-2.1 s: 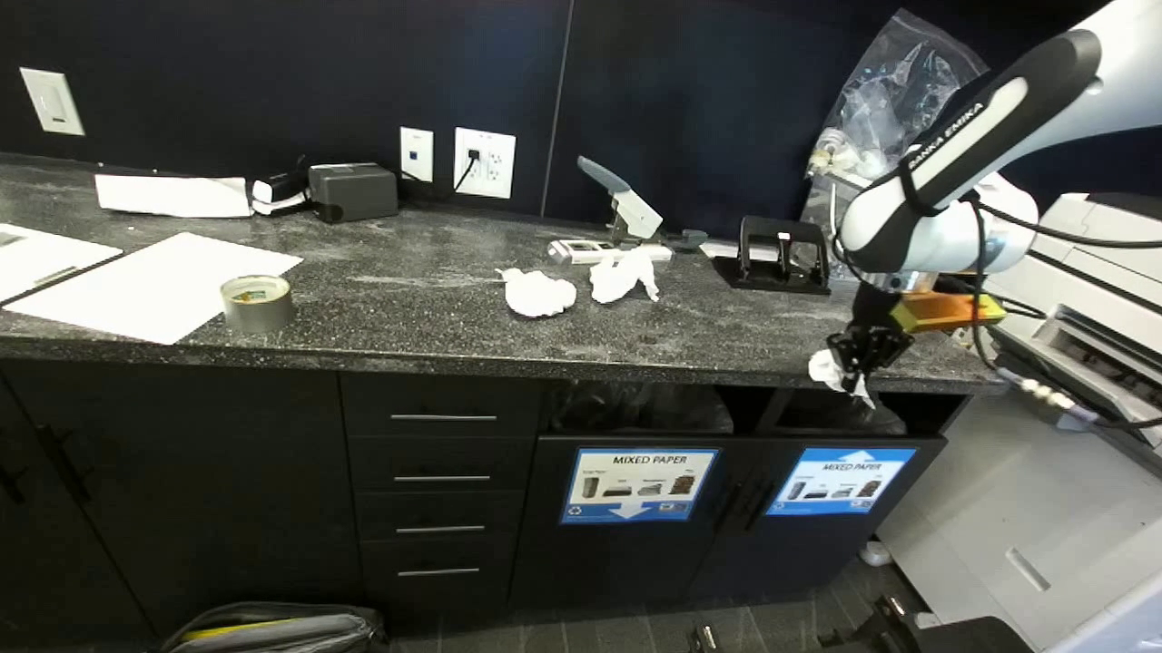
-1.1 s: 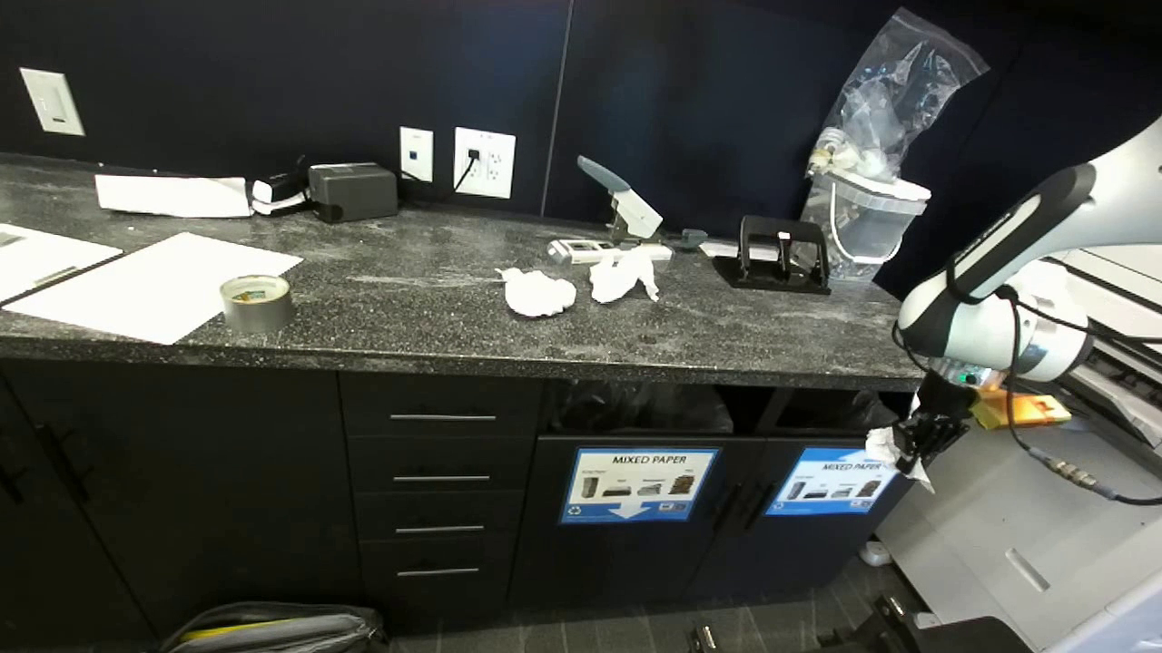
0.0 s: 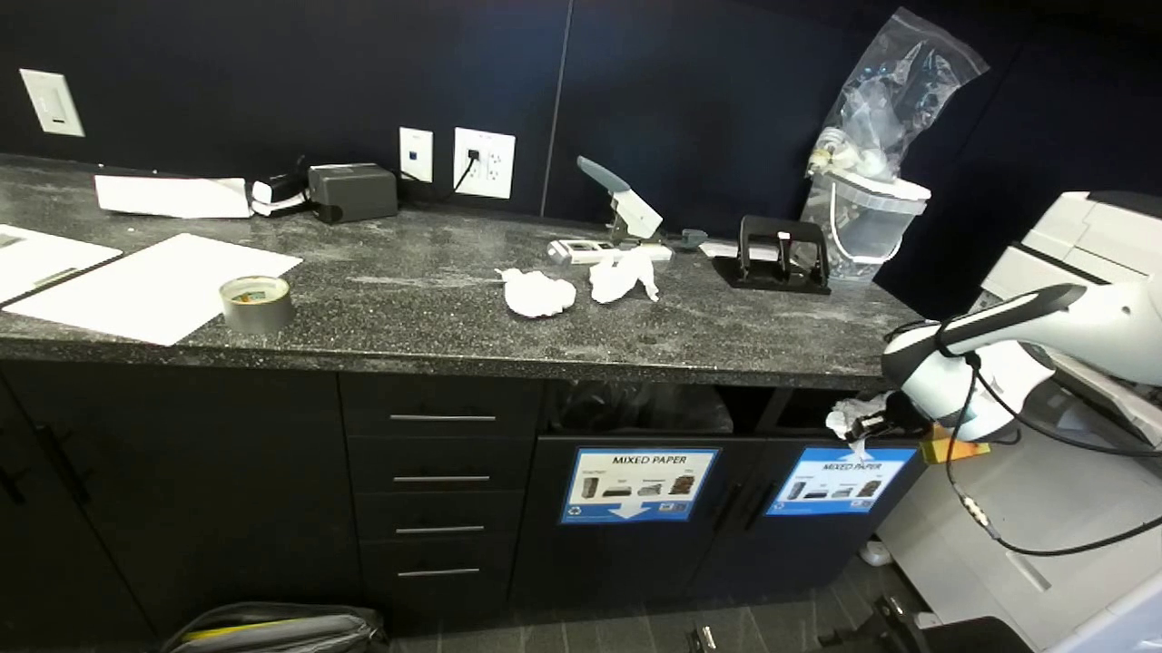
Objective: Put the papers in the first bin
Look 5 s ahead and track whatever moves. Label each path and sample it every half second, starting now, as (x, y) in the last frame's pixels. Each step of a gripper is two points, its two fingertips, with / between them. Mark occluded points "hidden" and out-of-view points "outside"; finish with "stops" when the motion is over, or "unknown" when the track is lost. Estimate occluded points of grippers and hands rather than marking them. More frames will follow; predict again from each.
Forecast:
crumpled white paper: (853, 419) (853, 407) (853, 398) (855, 396) (860, 400) (864, 404) (860, 403) (856, 402) (853, 401) hidden hidden
gripper: (854, 437)/(849, 438) (852, 412)/(847, 411) (846, 407)/(842, 406) (851, 419)/(847, 417) (838, 421)/(834, 420) (838, 419)/(835, 418) (826, 412)/(823, 411) (815, 410)/(809, 408) (827, 413)/(809, 409) (844, 420)/(819, 418) (868, 410)/(840, 411)

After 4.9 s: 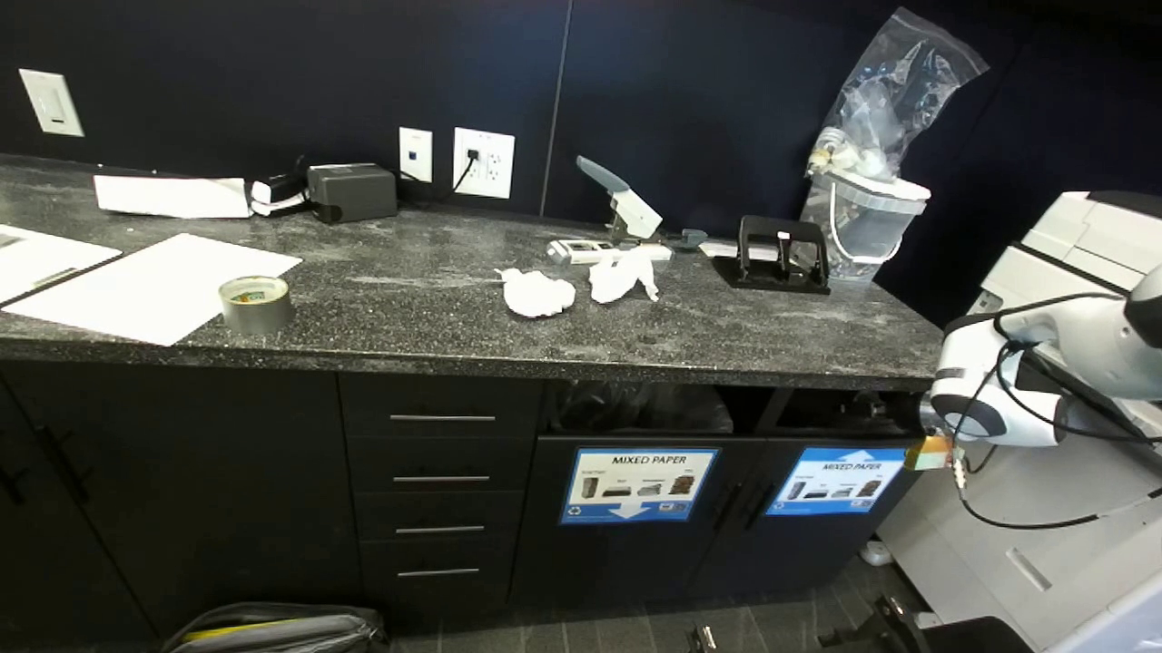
gripper: (863, 409)/(836, 410) (916, 423)/(881, 426) (948, 412)/(907, 414) (922, 385)/(876, 390) (843, 333)/(800, 340) (745, 253)/(702, 252) (706, 251)/(665, 243) (683, 271)/(644, 256) (652, 285)/(611, 268) (638, 284)/(598, 266) (642, 281)/(603, 262)

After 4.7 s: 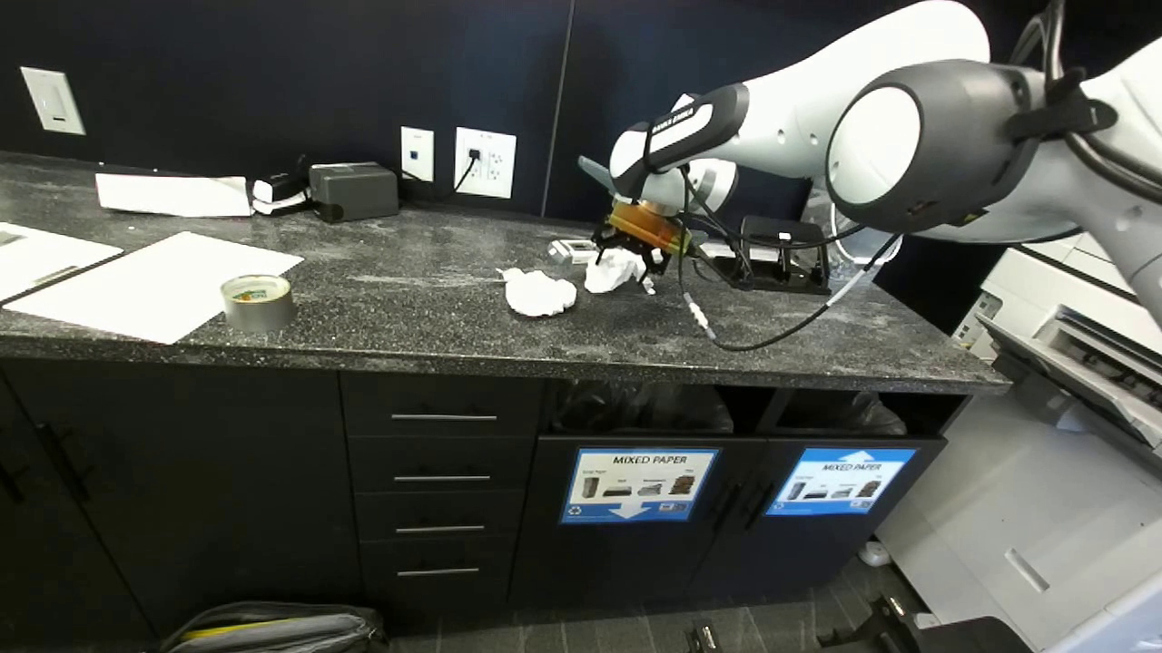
crumpled white paper: (617, 270) (620, 270) (620, 269) (621, 269) (627, 272) (642, 279) (674, 297) (722, 317) (784, 338) (854, 367) (925, 416)
gripper: (640, 282)/(600, 264) (641, 282)/(603, 263) (638, 284)/(601, 264) (630, 281)/(606, 267) (621, 278)/(617, 276) (637, 293)/(633, 291) (676, 309)/(672, 309) (731, 323)/(727, 324) (792, 342)/(787, 342) (877, 379)/(872, 379) (958, 435)/(953, 435)

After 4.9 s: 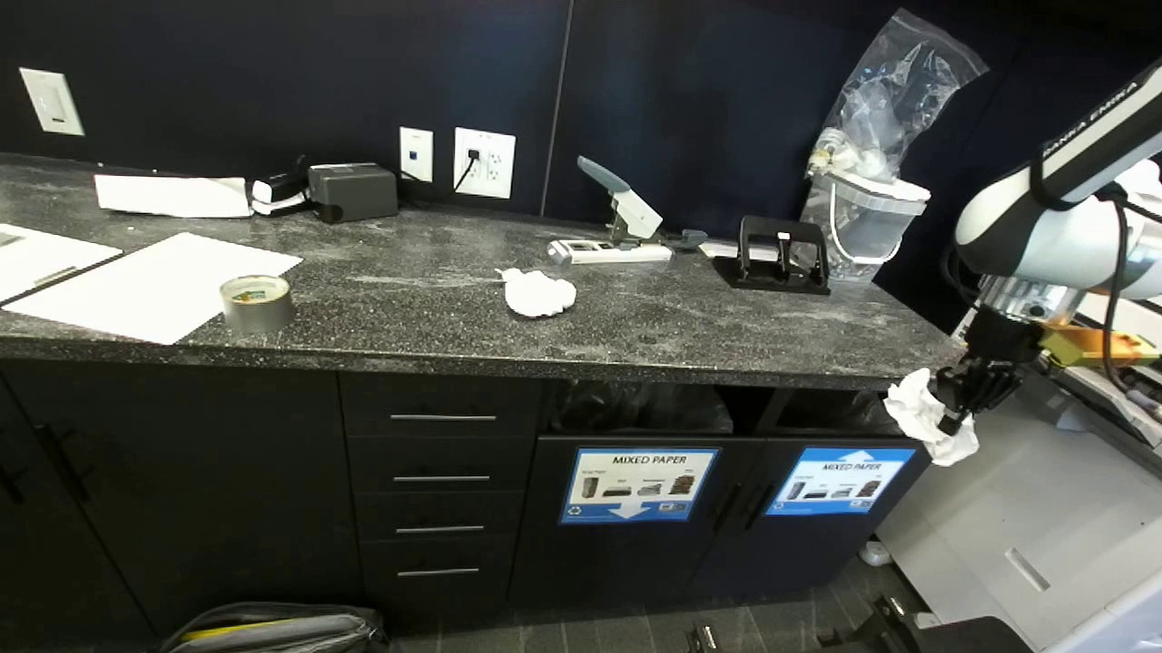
crumpled white paper: (930, 415) (898, 420) (867, 426) (848, 415) (842, 411) (835, 404) (836, 409) (838, 412) (825, 419) (812, 426) hidden
gripper: (954, 430)/(949, 430) (925, 455)/(921, 456) (880, 445)/(875, 446) (856, 417)/(851, 418) (850, 408)/(846, 409) (841, 401)/(837, 401) (847, 420)/(843, 420) (843, 416)/(839, 416) (850, 414)/(842, 413) (859, 420)/(832, 416) (880, 421)/(846, 422)

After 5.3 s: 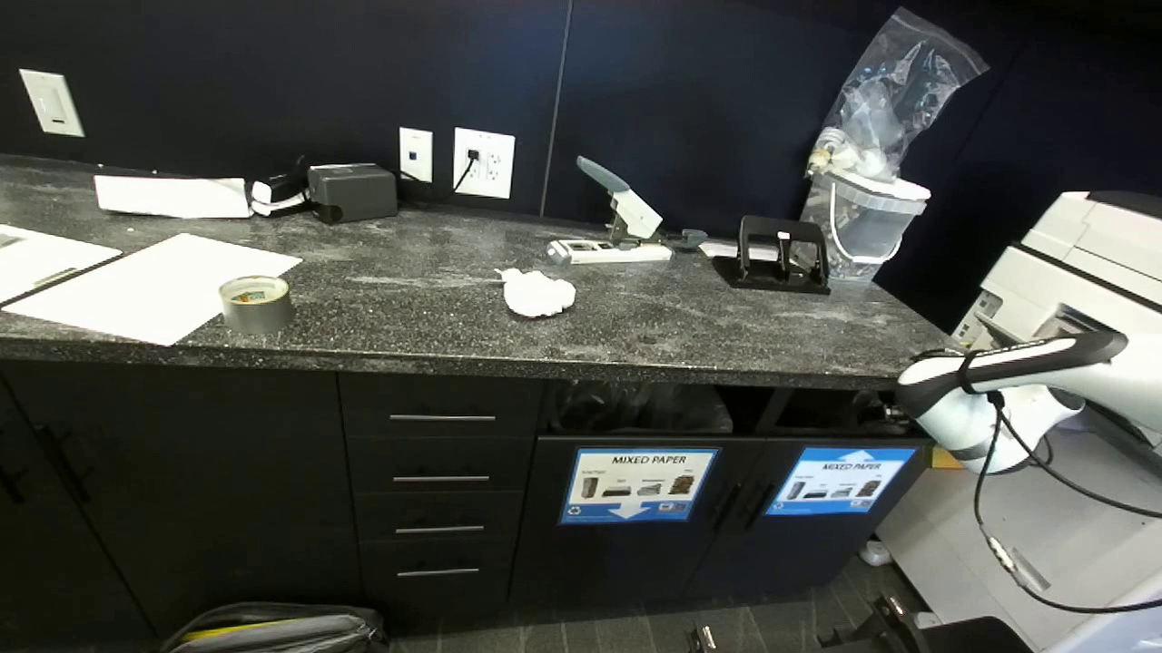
gripper: (898, 420)/(860, 420) (939, 421)/(893, 420) (916, 376)/(869, 380) (802, 309)/(765, 316) (707, 292)/(678, 301) (647, 292)/(625, 304) (594, 286)/(572, 298) (564, 289)/(543, 301) (552, 291)/(531, 305) (544, 295)/(533, 301) (548, 297)/(545, 299)

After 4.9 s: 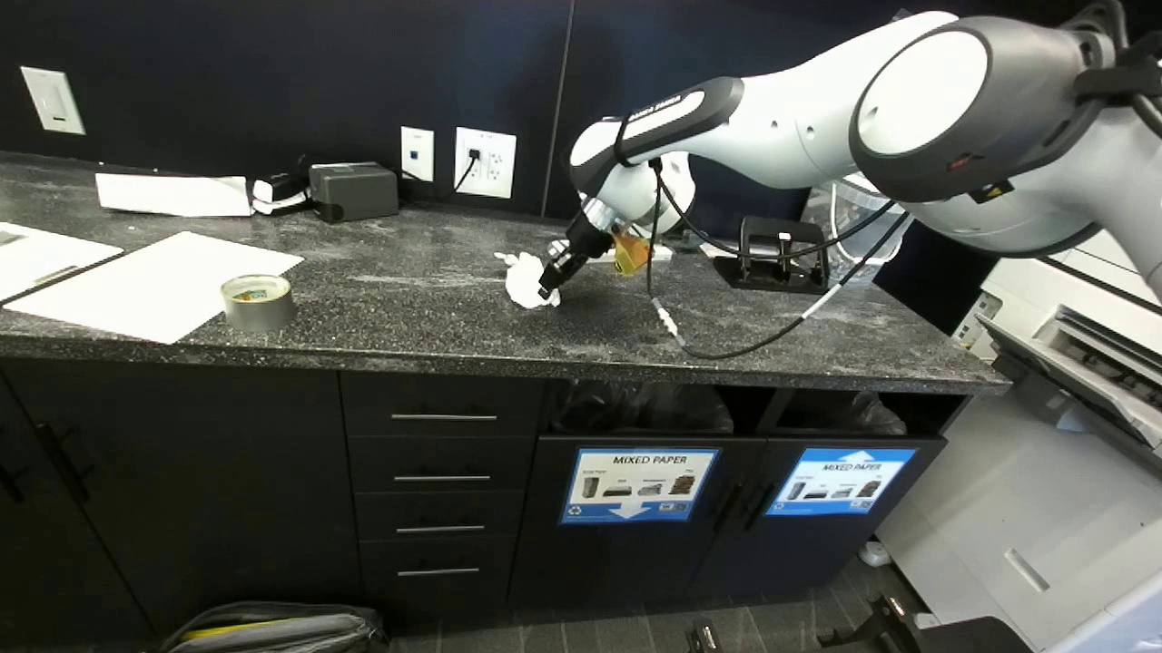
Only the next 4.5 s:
crumpled white paper: (528, 281) (576, 300) (624, 319) (667, 344) (687, 377) (709, 446) (715, 459) (709, 447) (695, 434) (694, 434)
gripper: (545, 297)/(542, 299) (587, 302)/(585, 304) (640, 326)/(638, 328) (688, 360)/(684, 361) (706, 401)/(701, 401) (727, 468)/(722, 468) (732, 483)/(727, 484) (721, 470)/(716, 470) (699, 454)/(695, 455) (697, 454)/(693, 455)

